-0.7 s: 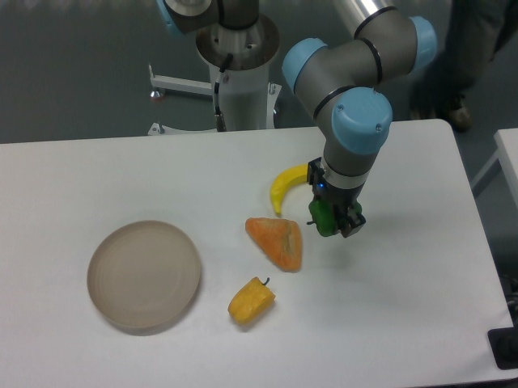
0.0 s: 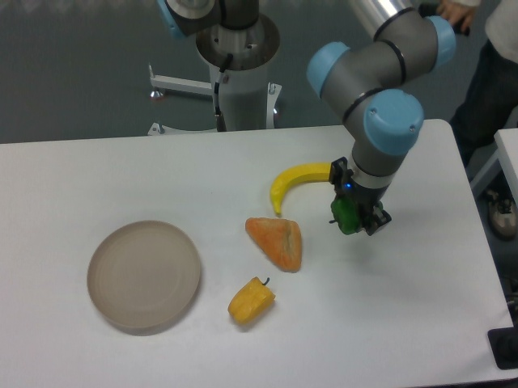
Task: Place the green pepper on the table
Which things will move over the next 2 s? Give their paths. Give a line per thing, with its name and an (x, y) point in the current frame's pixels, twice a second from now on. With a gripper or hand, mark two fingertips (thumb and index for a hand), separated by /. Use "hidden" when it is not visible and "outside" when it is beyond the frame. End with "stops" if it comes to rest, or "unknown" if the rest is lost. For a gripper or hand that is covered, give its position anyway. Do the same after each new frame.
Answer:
green pepper: (347, 214) (363, 203) (363, 195) (363, 198) (363, 200)
human hand: (448, 23)/(464, 30) (488, 10)/(465, 11) (494, 25)/(468, 26) outside outside
gripper: (351, 218)/(346, 212) (368, 208)/(364, 200) (371, 207)/(359, 185) (381, 205)/(361, 171) (377, 210)/(352, 176)

